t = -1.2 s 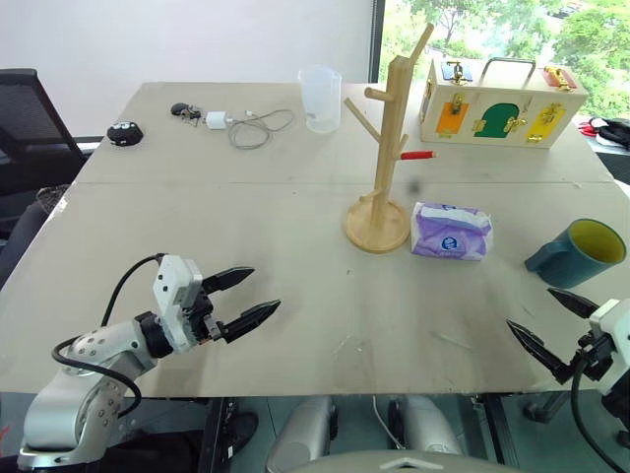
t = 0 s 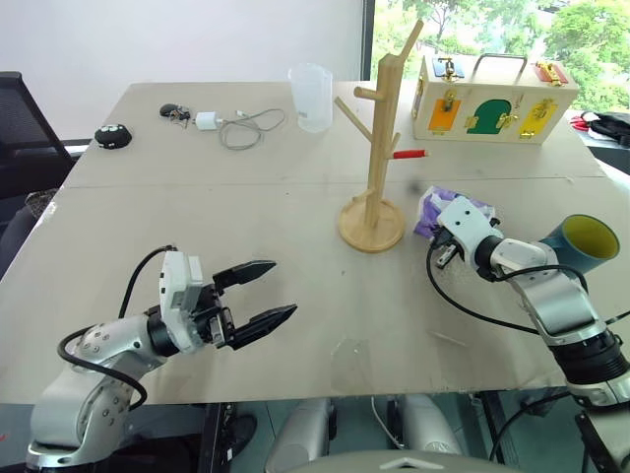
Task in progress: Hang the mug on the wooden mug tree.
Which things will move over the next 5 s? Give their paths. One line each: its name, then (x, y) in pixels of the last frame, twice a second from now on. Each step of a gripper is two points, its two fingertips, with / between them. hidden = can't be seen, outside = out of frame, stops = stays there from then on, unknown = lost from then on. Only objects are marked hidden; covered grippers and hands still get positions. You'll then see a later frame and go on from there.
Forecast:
purple tissue pack: (455, 217) (461, 204) (463, 203) (462, 206) (458, 210) (466, 230) (535, 284) (620, 305) (627, 273) stops
left gripper: (277, 262)/(298, 305) (277, 255)/(299, 296) (278, 255)/(301, 295) (280, 254)/(303, 296) (280, 252)/(301, 295) (284, 247)/(303, 292) (305, 247)/(315, 298) (329, 255)/(331, 310) (334, 249)/(336, 305) (336, 242)/(337, 298) (330, 240)/(332, 295)
right gripper: (433, 219)/(453, 205) (448, 205)/(465, 191) (453, 205)/(470, 192) (447, 205)/(465, 193) (448, 205)/(462, 196) (460, 219)/(472, 212) (475, 240)/(488, 236) outside outside (509, 281)/(557, 271) (505, 263)/(549, 259)

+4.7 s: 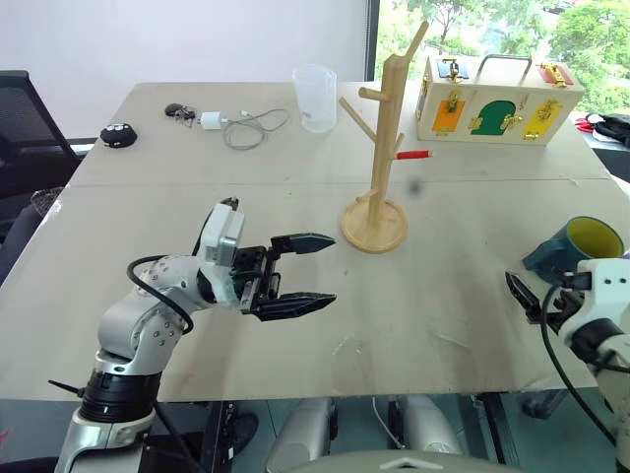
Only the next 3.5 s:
teal mug with yellow interior: (576, 252) (570, 248) (545, 232) (503, 196) (462, 160) (430, 165) (412, 185) (411, 191)
left gripper: (336, 240)/(337, 297) (326, 239)/(330, 294) (315, 238)/(321, 292) (306, 241)/(316, 294) (297, 245)/(310, 297) (273, 237)/(291, 290) (247, 226)/(271, 277) (244, 240)/(270, 274)
right gripper: (505, 271)/(553, 267) (504, 258)/(546, 254) (494, 239)/(525, 236) (457, 219)/(483, 212) (419, 198)/(442, 187) (391, 197)/(410, 179) (394, 216)/(415, 187) (474, 267)/(495, 244)

